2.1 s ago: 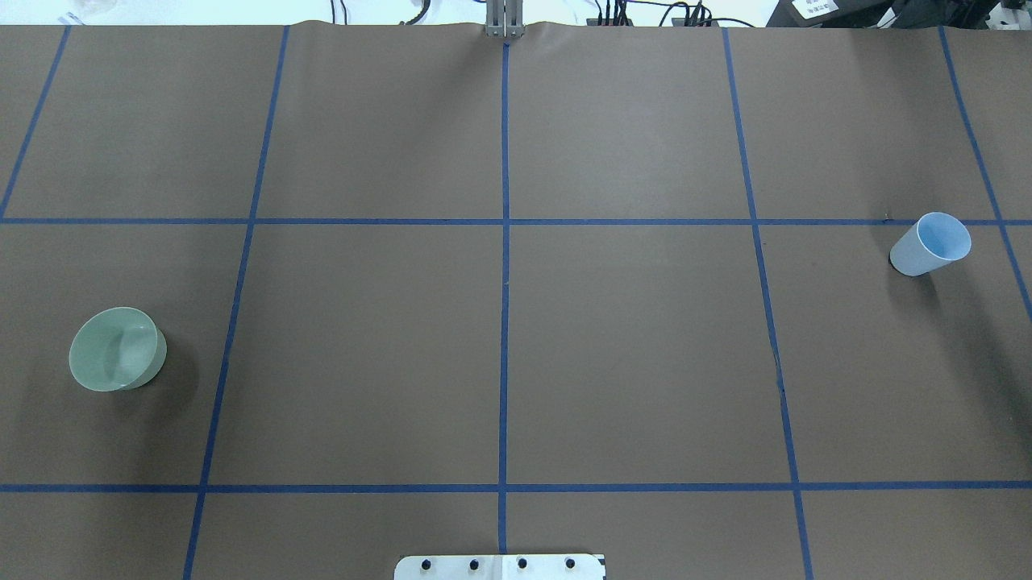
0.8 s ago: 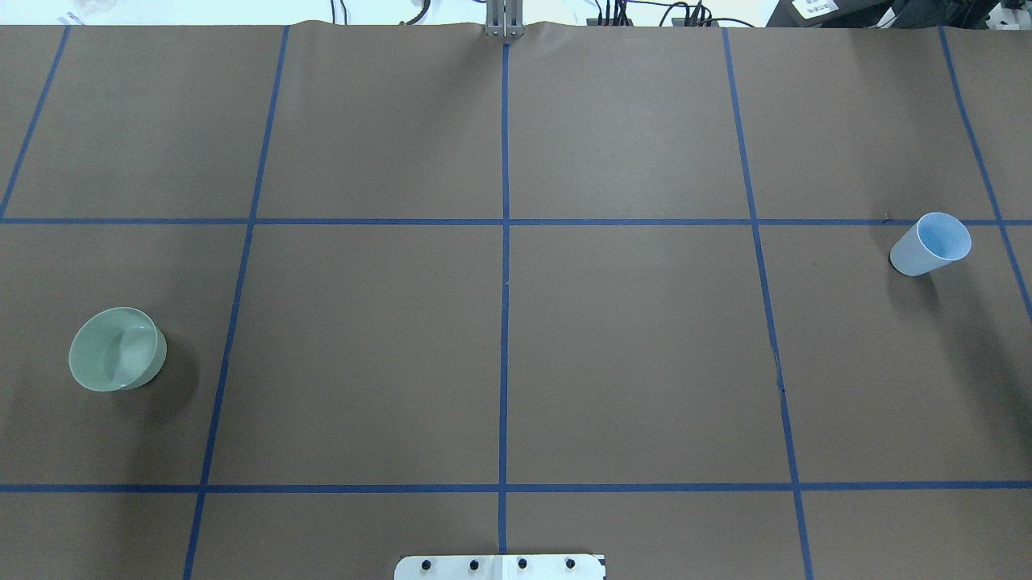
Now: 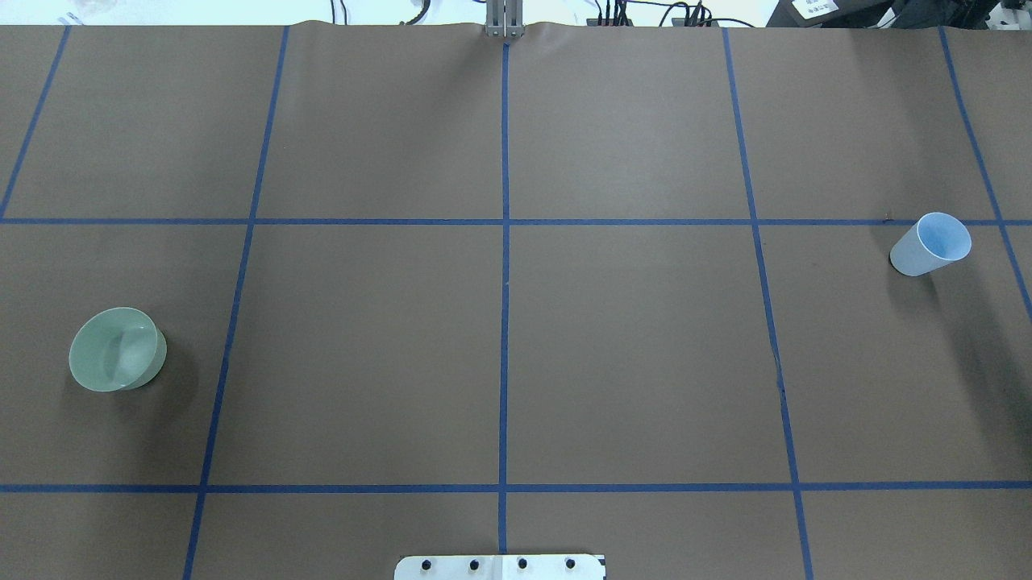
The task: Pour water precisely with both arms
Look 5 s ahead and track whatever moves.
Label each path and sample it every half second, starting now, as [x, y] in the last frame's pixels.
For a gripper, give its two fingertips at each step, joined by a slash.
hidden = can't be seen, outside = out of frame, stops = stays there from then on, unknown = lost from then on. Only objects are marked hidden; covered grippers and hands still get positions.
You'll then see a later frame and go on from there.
pale green bowl: [118, 350] [118, 350] [118, 350] [118, 350] [118, 350] [118, 350] [136, 357] [174, 332] [247, 306] [349, 285] [422, 278]
robot's left gripper: outside outside/[52, 297] [27, 327]/[77, 334] [41, 338]/[87, 345] [53, 343]/[88, 348] [75, 345]/[84, 346] [97, 354]/[98, 354] [145, 330]/[146, 329] [195, 295]/[196, 295] [301, 289]/[302, 288] [406, 283]/[407, 283]

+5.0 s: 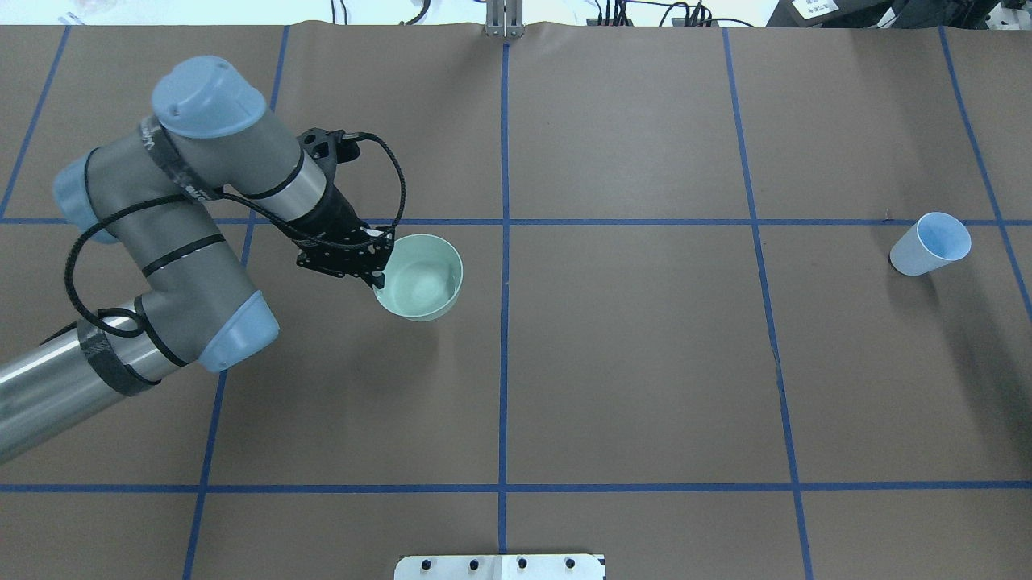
pale green bowl: [418, 277] [502, 284] [513, 293] stops
robot's left gripper: [402, 283]/[403, 283] [466, 284]/[467, 284] [470, 292]/[471, 292] [460, 295]/[480, 294] [447, 269]/[499, 265] [431, 241]/[487, 233] [408, 235]/[465, 226] stops
robot's right gripper: outside outside outside outside outside [1030, 229]/outside [994, 251]/[1030, 226] [993, 260]/[1026, 228] [979, 261]/[1013, 227] [963, 265]/[998, 231] [954, 272]/[991, 238]

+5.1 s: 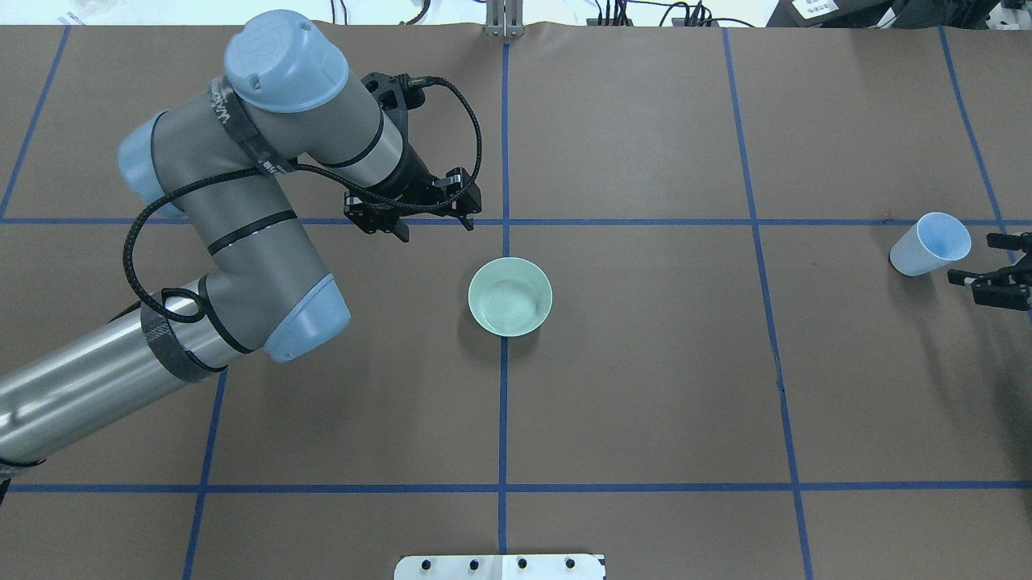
light blue cup: [930, 243] [930, 243] [930, 243] [930, 243] [930, 243] [920, 235] [887, 210] [854, 184] [735, 176] [620, 239] [573, 280]
robot's left gripper: [407, 232]/[465, 222] [407, 232]/[465, 222] [408, 228]/[467, 217] [408, 224]/[467, 213] [408, 224]/[468, 213] [406, 224]/[466, 213] [405, 225]/[466, 214] [400, 218]/[460, 207] [364, 207]/[422, 195] [316, 199]/[374, 189] [292, 192]/[349, 182]
robot's right gripper: [950, 274]/[987, 240] [936, 275]/[973, 243] [927, 272]/[966, 241] [922, 267]/[962, 237] [911, 261]/[953, 232] [902, 257]/[942, 229] [898, 249]/[928, 227] [840, 202]/[871, 181] [709, 181]/[743, 159] [580, 262]/[619, 234] [558, 316]/[595, 284]

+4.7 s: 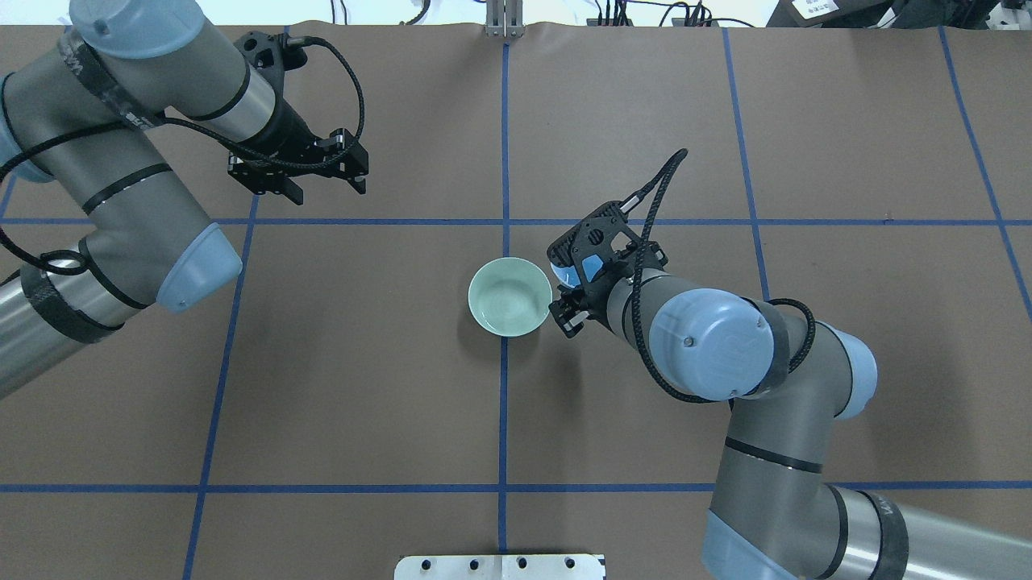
light blue cup: [580, 272] [568, 286] [558, 296] [558, 300] [558, 300] [559, 298] [561, 296] [562, 292] stops
robot's right gripper: [564, 291]/[603, 261] [553, 323]/[588, 290] [545, 327]/[576, 290] [545, 329]/[572, 289] [545, 326]/[567, 284] [548, 320]/[566, 277] [552, 316]/[566, 272] [553, 309]/[565, 265] stops

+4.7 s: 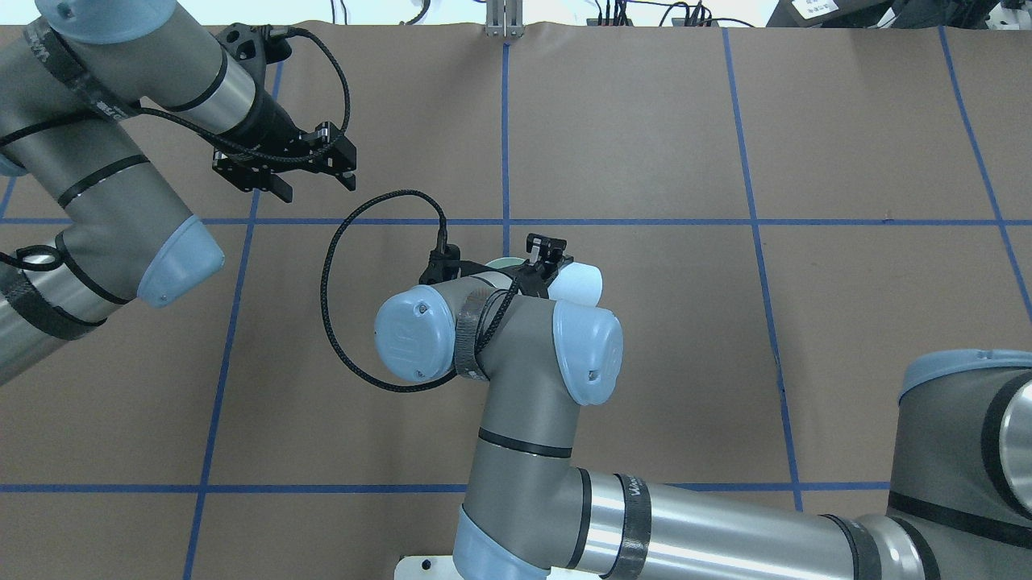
light blue cup: [564, 287] [566, 284] [570, 280] [611, 254] [703, 237] [815, 224] [863, 238] [910, 251] [932, 259] stops
robot's right gripper: [557, 305]/[566, 260] [549, 304]/[560, 260] [557, 302]/[575, 259] [603, 276]/[633, 237] [686, 256]/[720, 224] [788, 240]/[823, 213] [859, 256]/[892, 234] [901, 262]/[932, 243] [912, 268]/[942, 249] [914, 269]/[945, 250] [914, 275]/[955, 249]

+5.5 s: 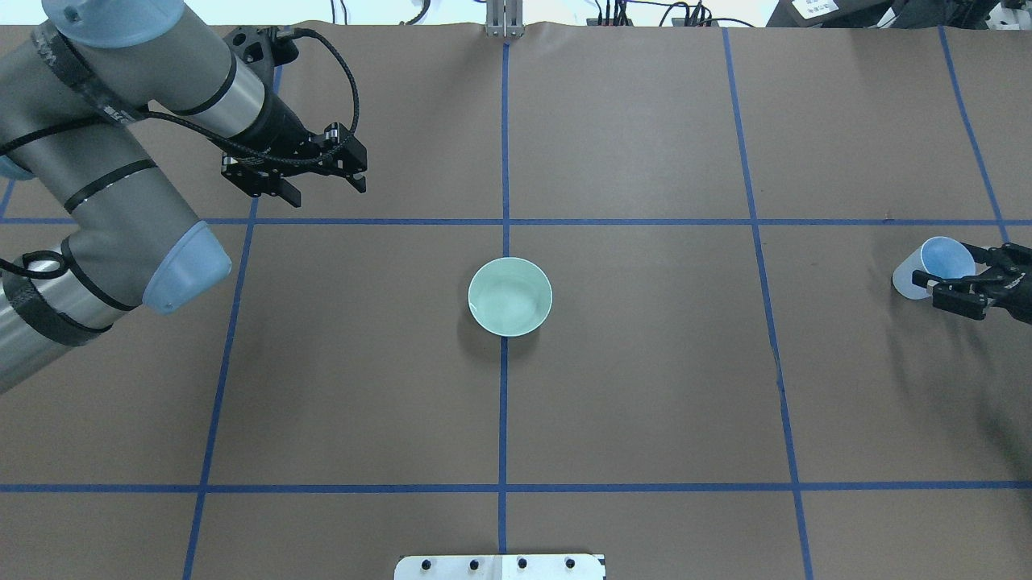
pale green bowl: [510, 296] [510, 296] [510, 296] [510, 296] [510, 296] [510, 296] [510, 296] [508, 285] [465, 235] [340, 196] [224, 206]
robot's left gripper: [300, 199]/[360, 186] [345, 249]/[404, 238] [394, 309]/[453, 303] [430, 317]/[487, 312] [429, 312]/[484, 307] [438, 304]/[490, 297] [452, 295]/[483, 290] [468, 288]/[469, 288] [432, 239]/[433, 239] [302, 195]/[303, 195] [134, 216]/[135, 216]
robot's right gripper: [914, 274]/[955, 249] [919, 273]/[959, 247] [945, 258]/[985, 233] [975, 214]/[1016, 193] [996, 191]/outside outside outside outside outside outside outside

